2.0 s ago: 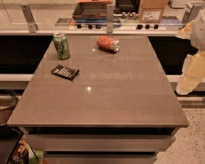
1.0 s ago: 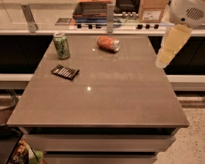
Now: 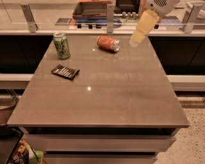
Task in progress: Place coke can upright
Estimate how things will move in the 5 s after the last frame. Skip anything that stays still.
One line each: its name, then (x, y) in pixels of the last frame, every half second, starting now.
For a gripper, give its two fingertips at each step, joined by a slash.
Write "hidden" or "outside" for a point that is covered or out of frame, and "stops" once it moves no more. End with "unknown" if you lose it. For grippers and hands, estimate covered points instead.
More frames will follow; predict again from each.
robot gripper: (133, 45)/(146, 10) (126, 41)/(143, 9) (121, 40)/(143, 12) (116, 37)/(137, 10) (109, 35)/(129, 10) (104, 37)/(127, 17) (103, 39)/(127, 21) (104, 41)/(128, 23) (105, 43)/(129, 26) (102, 45)/(126, 28) (99, 46)/(122, 30)

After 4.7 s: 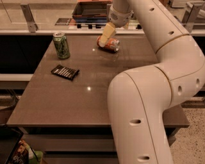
red coke can: (108, 44) (108, 44) (108, 44) (108, 44) (108, 44) (108, 44) (108, 44) (106, 44) (102, 45) stops
robot gripper: (102, 45)/(125, 29) (98, 47)/(121, 30) (97, 48)/(119, 32) (98, 49)/(117, 34) (97, 51)/(116, 36) (97, 52)/(116, 37) (95, 52)/(114, 38) (97, 51)/(110, 40) (99, 49)/(106, 41) stops

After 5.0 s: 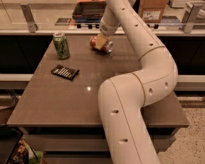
red coke can: (101, 45) (102, 44) (103, 40) (105, 36) (105, 29) (103, 29) (103, 32) (104, 32) (105, 33) stops
robot gripper: (98, 49)/(105, 40) (98, 48)/(105, 40) (99, 45)/(107, 36) (100, 40)/(108, 32) (100, 34)/(108, 26) (99, 34)/(106, 26) (98, 37)/(105, 29) (99, 37)/(106, 29) (101, 38)/(107, 29) stops

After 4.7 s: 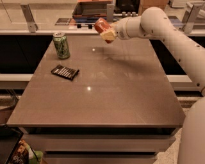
red coke can: (105, 30) (105, 32) (105, 33) (105, 34) (104, 35) (103, 36) (103, 37) (102, 39) (103, 40) stops
robot gripper: (101, 36)/(107, 27) (101, 37)/(107, 28) (102, 38)/(107, 29) (101, 39)/(107, 30) (100, 40)/(106, 31) (100, 41)/(105, 32) (99, 43)/(105, 33) (99, 44)/(105, 34) (100, 45)/(105, 36) stops

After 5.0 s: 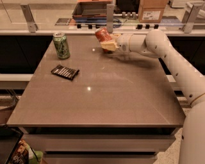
red coke can: (105, 39) (105, 39) (105, 39) (105, 39) (102, 37) (100, 32) (101, 30) (102, 31) (104, 33) (105, 35) (105, 37)
robot gripper: (101, 45)/(106, 36) (101, 45)/(106, 36) (101, 45)/(106, 36) (101, 45)/(106, 36) (99, 42)/(104, 33) (97, 38)/(102, 28) (98, 37)/(103, 27) (99, 37)/(104, 28) (100, 39)/(106, 30) (101, 41)/(107, 32) (102, 43)/(107, 34)

